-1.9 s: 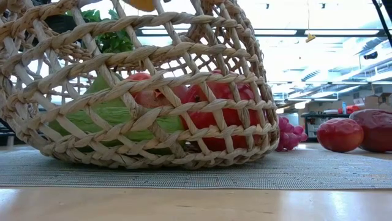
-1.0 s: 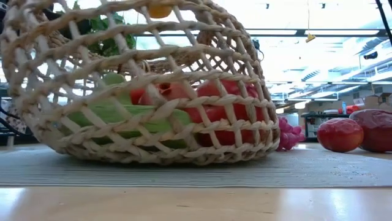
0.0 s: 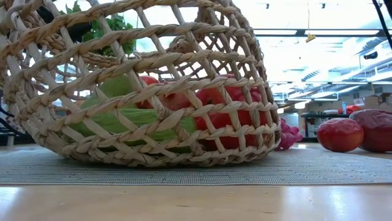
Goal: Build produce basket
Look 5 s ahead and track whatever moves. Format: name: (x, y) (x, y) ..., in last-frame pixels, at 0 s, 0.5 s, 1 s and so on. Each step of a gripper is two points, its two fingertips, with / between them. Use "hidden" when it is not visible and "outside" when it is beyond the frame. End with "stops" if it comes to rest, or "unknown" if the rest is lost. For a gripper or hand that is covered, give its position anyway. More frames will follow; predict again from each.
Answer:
yellow bell pepper: hidden (156, 4) (160, 10) (160, 10) (152, 15) (140, 33) (142, 51) (124, 62) (97, 63) stops
right gripper: outside (153, 0)/(173, 14) (154, 0)/(175, 25) (153, 0)/(174, 25) (143, 2)/(166, 30) (120, 12)/(154, 44) (116, 11)/(154, 36) (123, 0)/(154, 20) outside (207, 6)/(224, 18) (237, 5)/(247, 24)

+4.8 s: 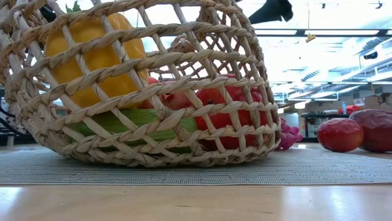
small round red fruit: (340, 135) (340, 135) (340, 135) (340, 135) (340, 135) (340, 135) (340, 135) (340, 135) (340, 135) (337, 132) (334, 129)
right gripper: (230, 4)/(244, 23) (248, 6)/(252, 25) (263, 9)/(258, 25) (258, 21)/(257, 35) (255, 31)/(257, 44) (260, 52)/(262, 63) (266, 72)/(267, 83) (282, 93)/(285, 93) (323, 103)/(311, 108) (331, 115)/(316, 114) (339, 128)/(321, 119)

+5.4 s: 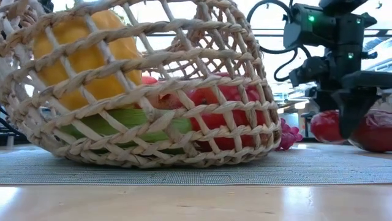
small round red fruit: (331, 127) (326, 124) (324, 116) (299, 82) (268, 42) (238, 2) (231, 8) (224, 7) hidden hidden hidden
right gripper: (345, 139)/(325, 124) (339, 136)/(319, 121) (336, 128)/(317, 113) (309, 96)/(293, 80) (277, 59)/(263, 41) (245, 21)/(233, 2) (244, 24)/(222, 5) (237, 23)/(215, 4) (226, 8)/(207, 1) outside outside

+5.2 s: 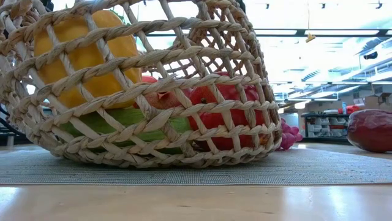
woven basket: (133, 78) (133, 78) (133, 78) (133, 78) (133, 78) (133, 78) (133, 78) (135, 77) (144, 76) (143, 76) (137, 78)
yellow bell pepper: (87, 61) (87, 61) (87, 61) (87, 61) (87, 61) (87, 61) (87, 61) (91, 60) (99, 60) (97, 61) (90, 61)
small round red fruit: hidden hidden hidden hidden hidden hidden hidden (129, 18) (135, 44) (134, 56) (63, 87)
right gripper: outside outside outside outside outside outside (144, 0)/(175, 7) (121, 9)/(144, 32) (126, 29)/(152, 43) (123, 26)/(153, 41) outside

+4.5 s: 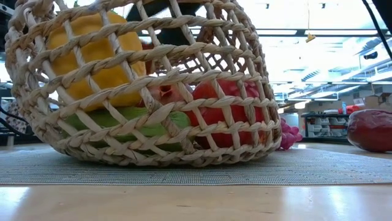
yellow bell pepper: (97, 61) (90, 61) stops
small round red fruit: (134, 56) (63, 87) (49, 93) stops
dark red oblong fruit: (374, 131) (374, 131) (374, 131) (374, 131) (374, 131) (377, 131) (379, 131) (358, 97) (262, 0) hidden hidden
right gripper: (123, 26)/(153, 41) outside (264, 44)/(276, 41) (316, 77)/(326, 72) (341, 106)/(354, 98) (354, 137)/(372, 128) (359, 146)/(377, 135) (328, 109)/(358, 98) outside outside outside

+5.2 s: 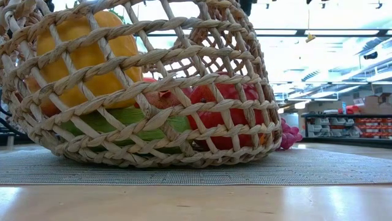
dark red oblong fruit: hidden (192, 5) (184, 7) (184, 4) hidden hidden hidden hidden hidden (134, 5) (138, 6)
right gripper: outside (201, 14)/(185, 0) (173, 16)/(193, 5) (171, 6)/(197, 3) outside outside outside outside outside (117, 3)/(153, 8) (115, 6)/(157, 11)

